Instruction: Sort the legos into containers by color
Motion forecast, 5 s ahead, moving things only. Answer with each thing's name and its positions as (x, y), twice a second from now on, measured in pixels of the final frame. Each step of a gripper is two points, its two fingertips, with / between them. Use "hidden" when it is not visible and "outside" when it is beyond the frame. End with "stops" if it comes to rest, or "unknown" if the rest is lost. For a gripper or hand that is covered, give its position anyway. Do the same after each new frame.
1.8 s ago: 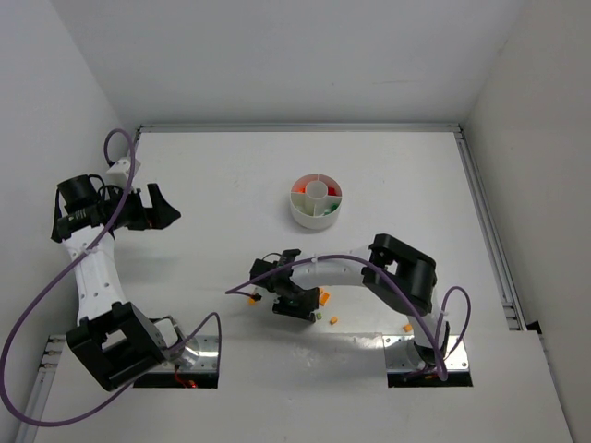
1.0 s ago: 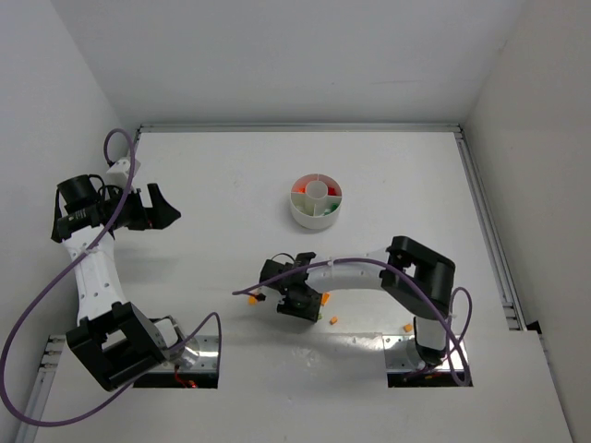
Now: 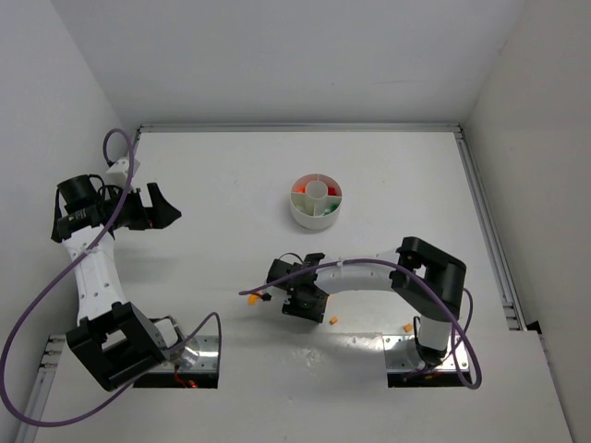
robot's left gripper: (154, 212)/(180, 213) (154, 212)/(180, 213) (154, 208)/(180, 208) (151, 201)/(177, 199) (152, 200)/(176, 198) (151, 199)/(176, 197) (152, 201)/(177, 199) stops
robot's right gripper: (318, 318)/(320, 307) (318, 317)/(319, 312) (291, 290)/(292, 285) (290, 219)/(293, 215) (303, 200)/(306, 196) (301, 211)/(304, 207) (309, 312)/(310, 305) (308, 319)/(311, 309) (297, 314)/(301, 305) (294, 311)/(300, 300) (292, 310)/(297, 299)

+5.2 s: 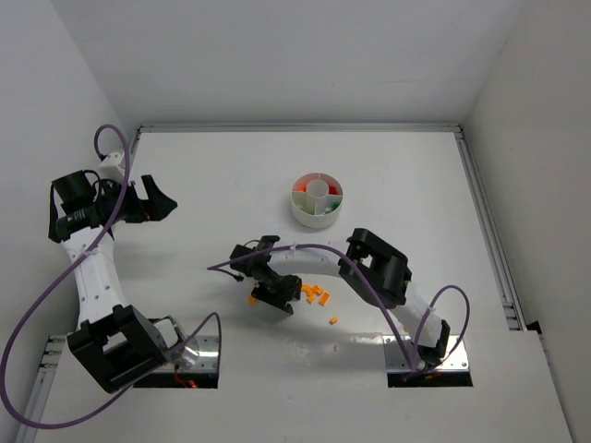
robot's right gripper: (292, 309)/(298, 296) (292, 308)/(298, 295) (292, 302)/(301, 287) (292, 300)/(298, 290) (292, 300)/(297, 290) (292, 297)/(295, 293) (285, 284)/(288, 280) (291, 245)/(294, 241) (296, 210)/(300, 207) (306, 201)/(309, 197) (300, 205)/(311, 195)

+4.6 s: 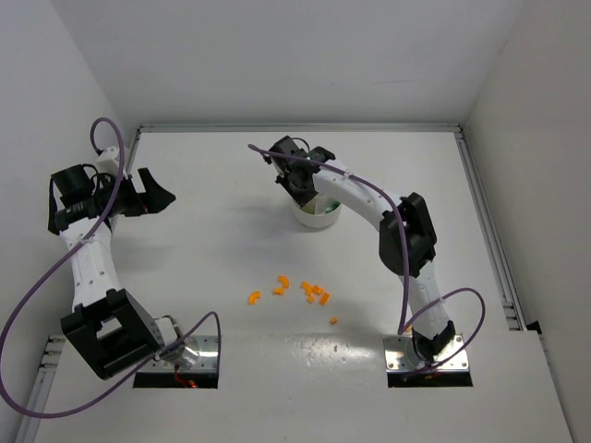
robot's left gripper: (148, 198)/(174, 196) (153, 197)/(179, 196) (213, 216)/(235, 231) (312, 268)/(316, 290) (394, 286)/(398, 302) (403, 312)/(406, 320) (407, 320)/(409, 326) (413, 328)/(416, 335) (412, 324)/(415, 331) (405, 321)/(408, 328) (397, 309)/(399, 315)
robot's right gripper: (306, 200)/(310, 196) (300, 205)/(312, 194) (364, 207)/(381, 197) (410, 216)/(428, 215) (422, 202)/(439, 206) (425, 191)/(440, 198) (426, 187)/(440, 195) stops

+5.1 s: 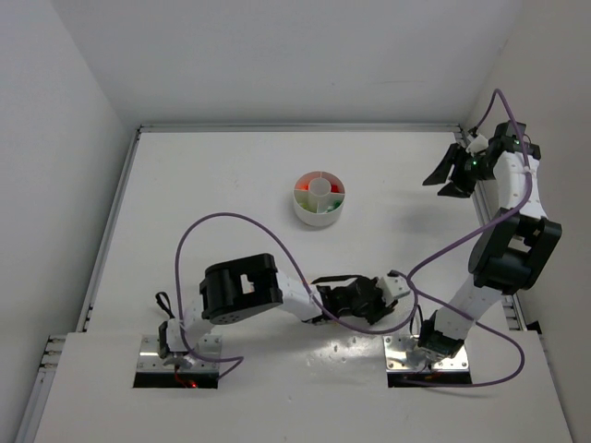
robot's left gripper: (390, 303)/(393, 309) (355, 279)/(360, 290) (357, 276)/(364, 294) (358, 277)/(363, 291) (356, 279)/(361, 293) (361, 282)/(363, 289) (345, 268)/(346, 272) (317, 156)/(320, 159) (314, 177)/(317, 178) (319, 181)/(322, 182) (319, 175)/(327, 180)
robot's right gripper: (425, 184)/(438, 193) (424, 184)/(437, 193) (422, 185)/(435, 194) (422, 184)/(434, 193) (421, 184)/(434, 193) (421, 184)/(434, 193) (409, 195)/(422, 202) (395, 195)/(409, 198) (378, 203)/(391, 201) (382, 206)/(395, 200) (381, 177)/(406, 162)

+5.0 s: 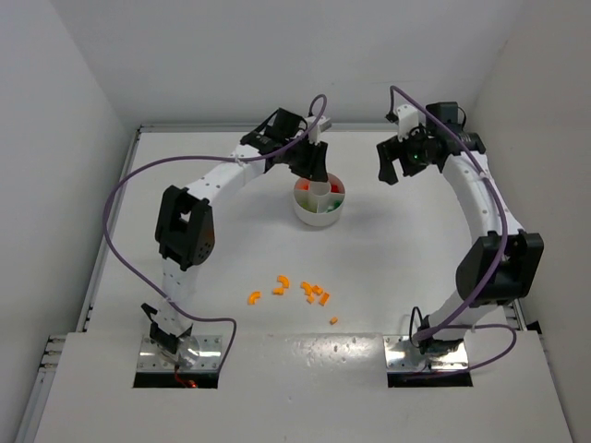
robot's left gripper: (319, 175)/(328, 179) (319, 175)/(328, 180) (316, 179)/(325, 184) (316, 181)/(323, 184) (314, 180)/(327, 186) (227, 140)/(256, 140) (178, 173)/(211, 169) (170, 187)/(203, 181) (163, 190)/(197, 184) (182, 195)/(213, 197) (215, 222)/(241, 240)
robot's right gripper: (381, 177)/(405, 163) (383, 167)/(412, 151) (382, 166)/(411, 150) (379, 172)/(407, 157) (375, 183)/(397, 166) (337, 270)/(344, 250) (304, 290)/(312, 274) (304, 294)/(313, 279) (303, 290)/(306, 285) (297, 252)/(299, 248) (315, 167)/(318, 164)

